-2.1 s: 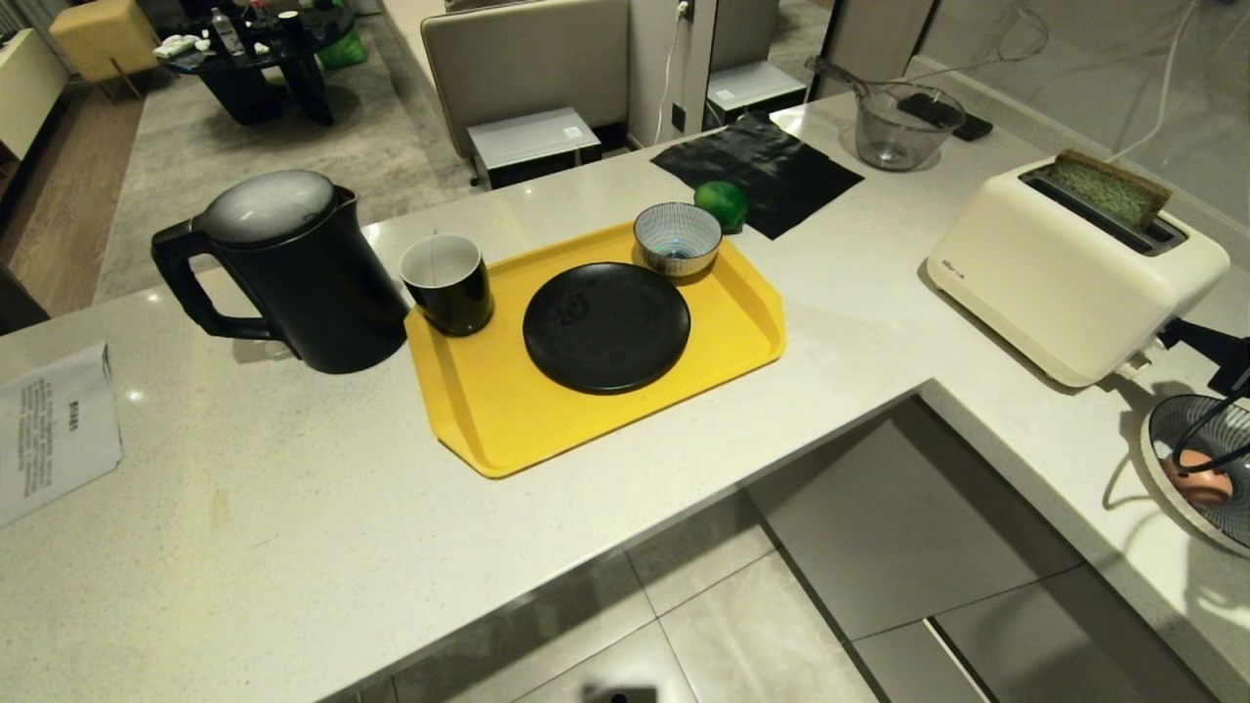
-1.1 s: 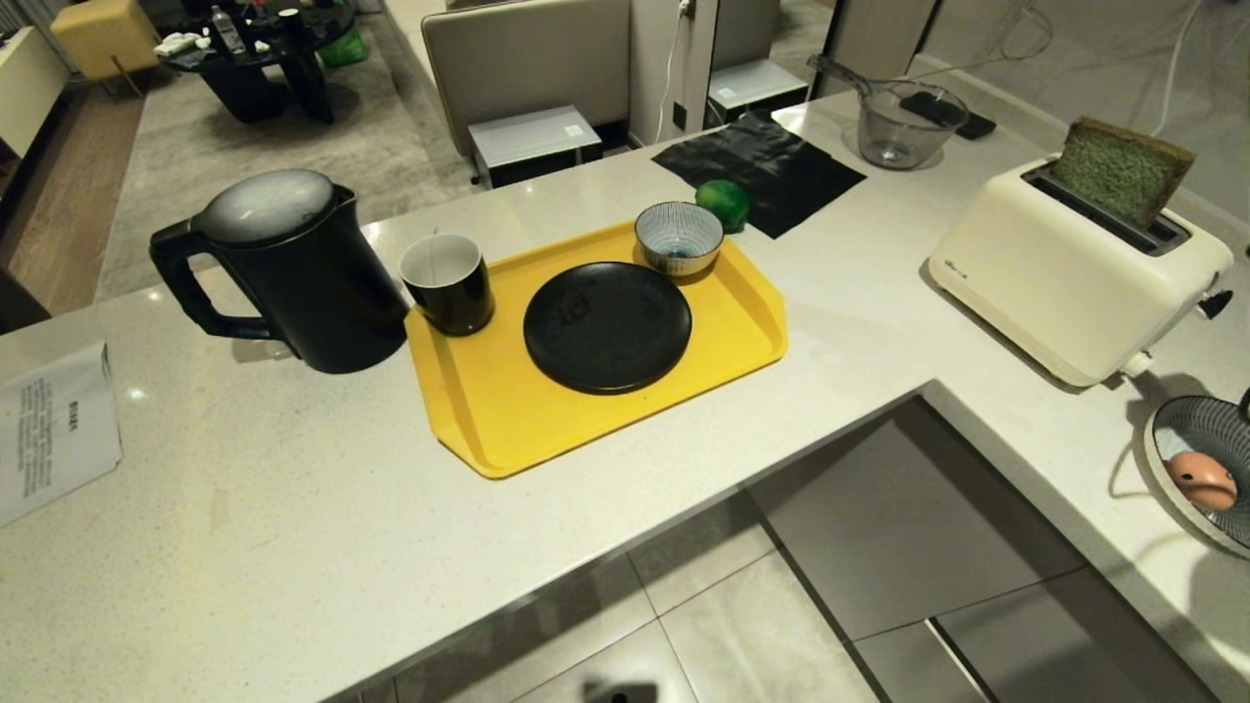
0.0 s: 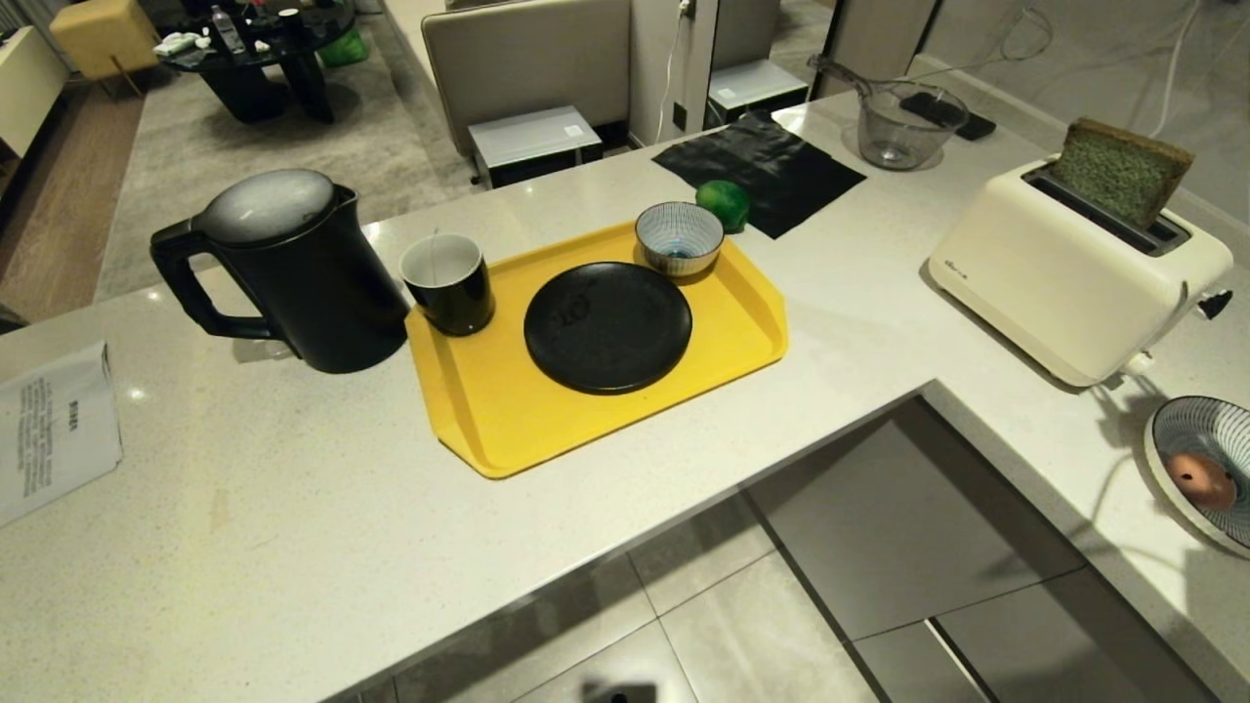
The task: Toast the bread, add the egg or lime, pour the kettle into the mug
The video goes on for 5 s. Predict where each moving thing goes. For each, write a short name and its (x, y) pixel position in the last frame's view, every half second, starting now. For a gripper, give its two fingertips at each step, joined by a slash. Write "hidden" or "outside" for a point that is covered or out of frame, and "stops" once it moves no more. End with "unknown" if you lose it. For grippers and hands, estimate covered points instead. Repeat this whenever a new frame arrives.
green bread slice: (1111, 187) (1111, 187) (1111, 187) (1111, 187) (1111, 187) (1112, 187) (1113, 187) (1112, 183) (1111, 182) (1145, 142) (1152, 114)
robot's right gripper: outside outside (1139, 217)/(1238, 202) (1096, 209)/(1192, 197) (1097, 207)/(1196, 198) (1104, 182)/(1205, 178) (1099, 184)/(1197, 179) (1127, 171)/(1163, 169) (1145, 166)/(1148, 166) (1176, 126)/(1179, 125) outside

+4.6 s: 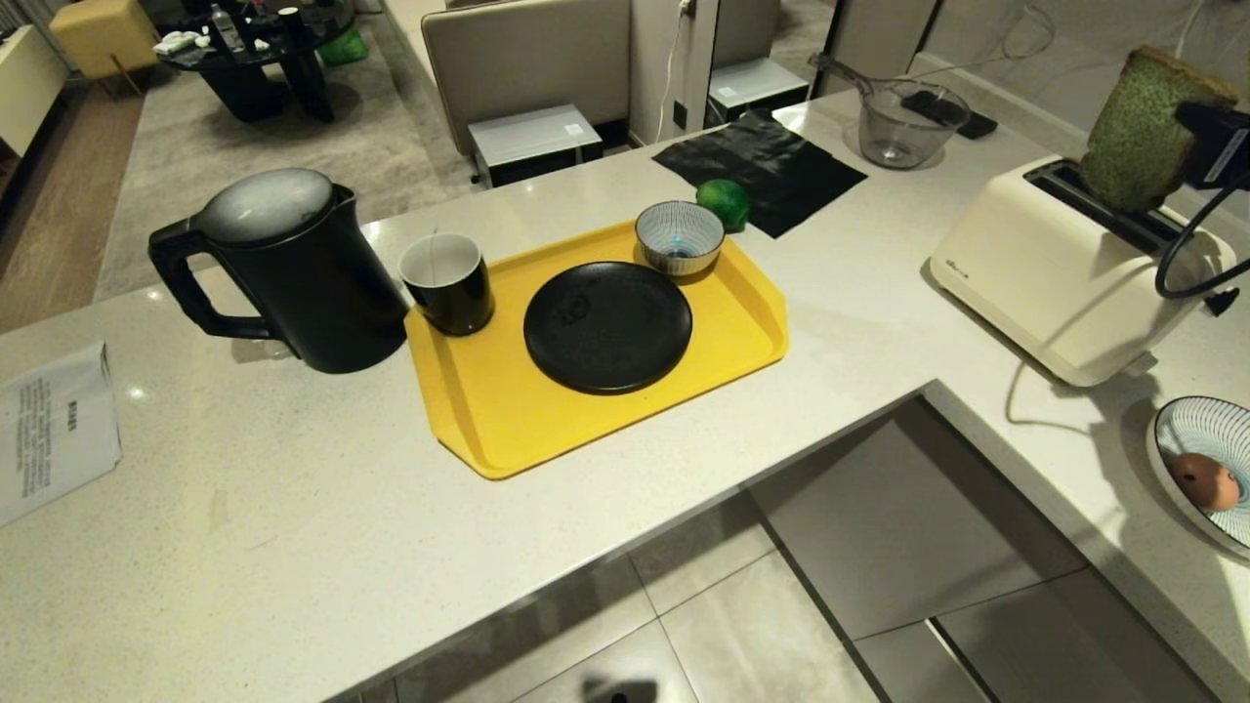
green bread slice: (1152, 133) (1151, 109) (1150, 85) (1105, 156) (1101, 191) (1117, 211) (1121, 226) (1122, 231) (1129, 227) (1136, 229) (1109, 248)
robot's right gripper: (1189, 112)/(1193, 112) outside (1245, 24)/(1248, 25) (1148, 121)/(1150, 122) (1147, 154)/(1149, 155) (1175, 173)/(1178, 174) (1182, 180)/(1184, 181) (1180, 187)/(1183, 188) (1190, 183)/(1192, 184) (1192, 178)/(1195, 180) (1179, 188)/(1182, 189)

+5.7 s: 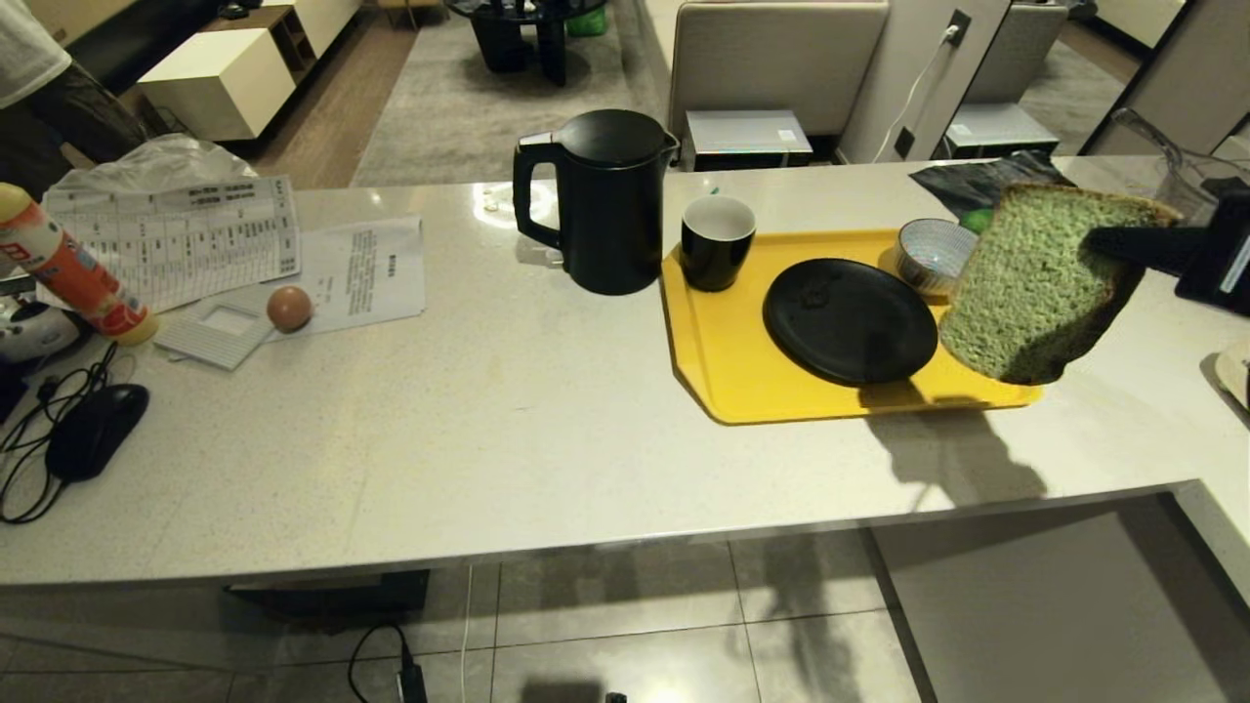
green bread slice: (1051, 283) (961, 305) (871, 327) (860, 326) (861, 322) (863, 326) stops
robot's right gripper: (1105, 239)/(1107, 240) (974, 288)/(976, 289) (896, 290)/(898, 291) (871, 308)/(873, 309) (906, 304)/(908, 305) (910, 319)/(913, 320) (907, 322)/(930, 327) (895, 310)/(958, 321) (923, 272)/(1012, 279) (1010, 249)/(1128, 250) (1109, 251)/(1208, 254)

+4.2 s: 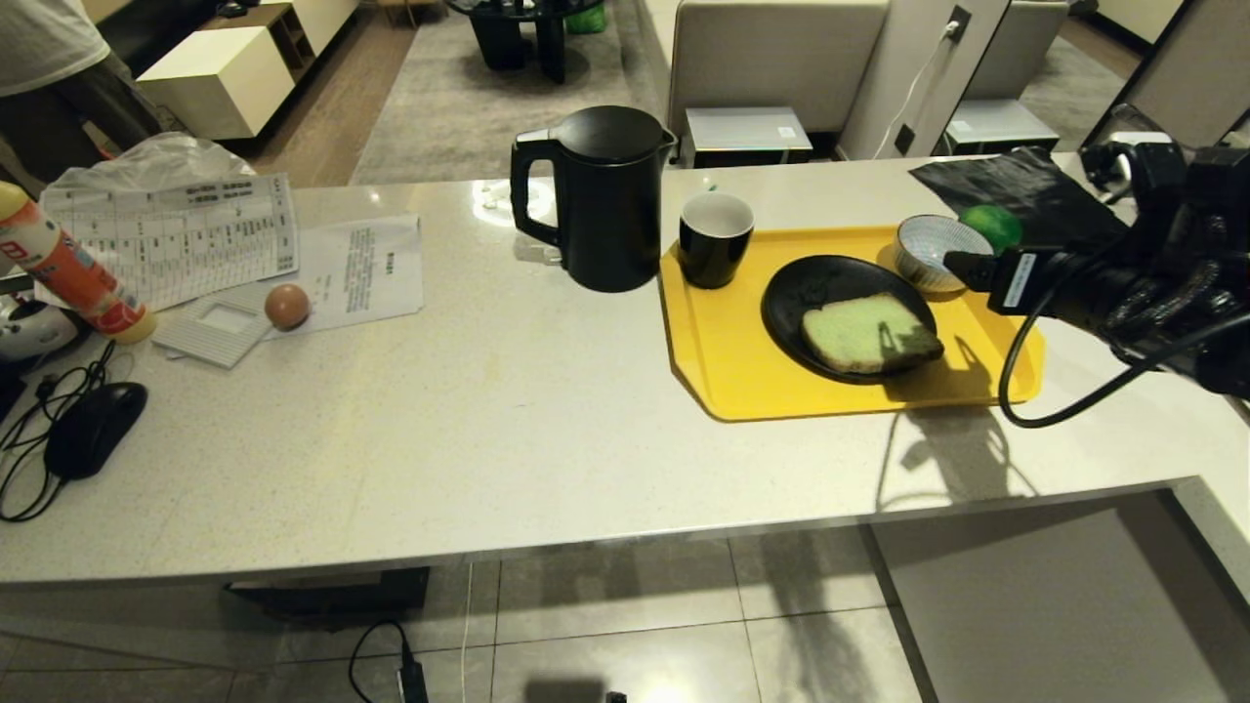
robot's right gripper: (951, 259)/(1052, 262) (1055, 241)/(1184, 243) (1140, 260)/(1210, 262) outside outside outside outside outside outside outside outside

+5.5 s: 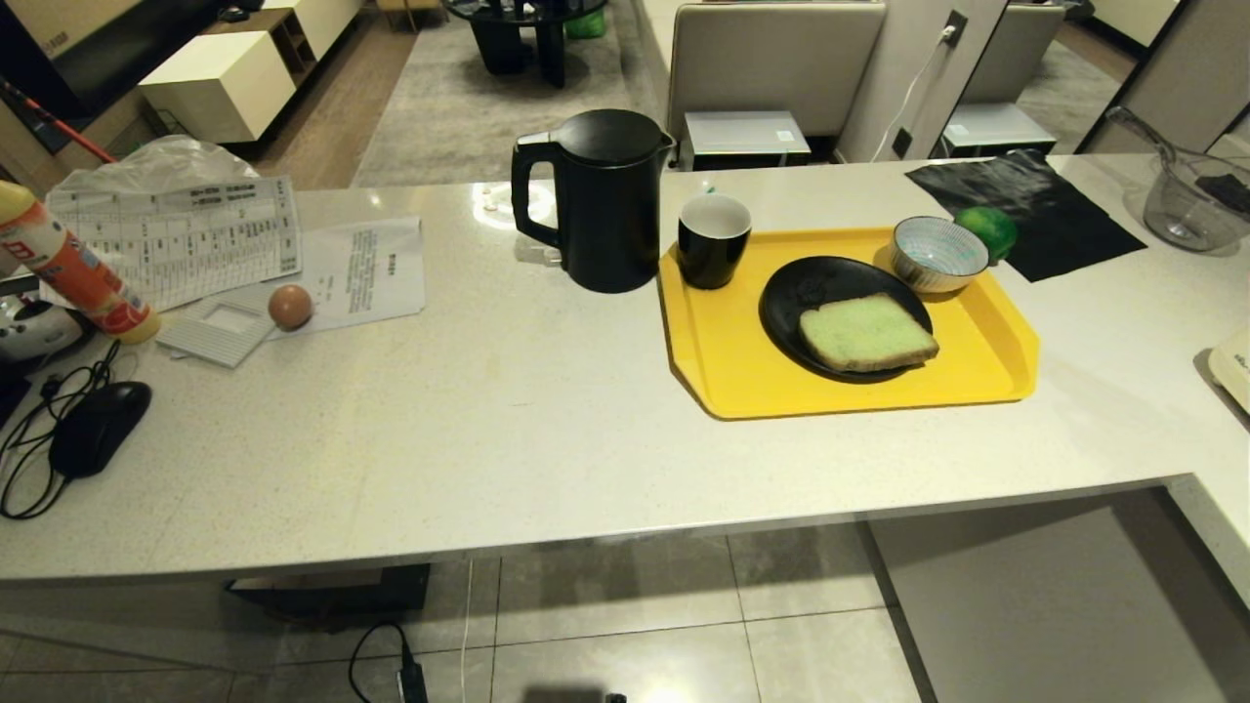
green bread slice: (869, 334) (869, 334) (869, 334) (758, 316) (577, 321) (406, 352) (365, 365) stops

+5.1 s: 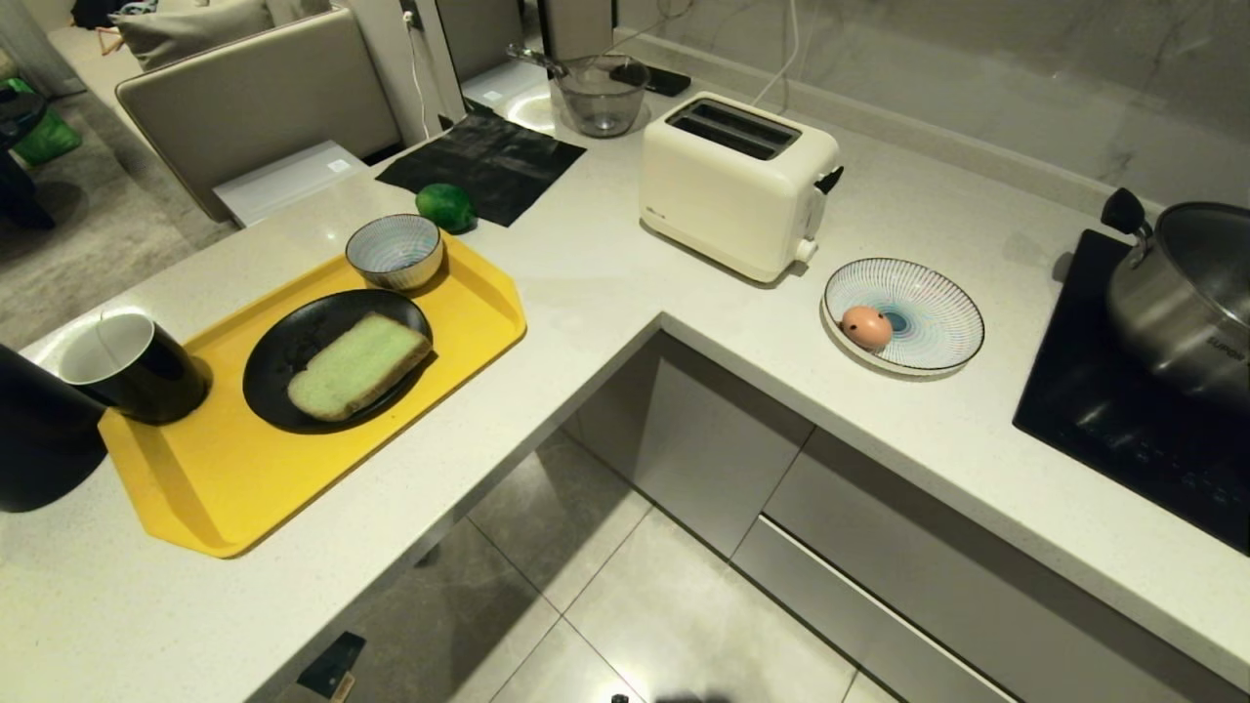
robot's right gripper: outside outside outside outside outside outside (1137, 266)/(1139, 266) (1006, 316)/(1050, 303) (925, 289)/(1005, 277) (898, 277)/(993, 262) (876, 279)/(974, 264)

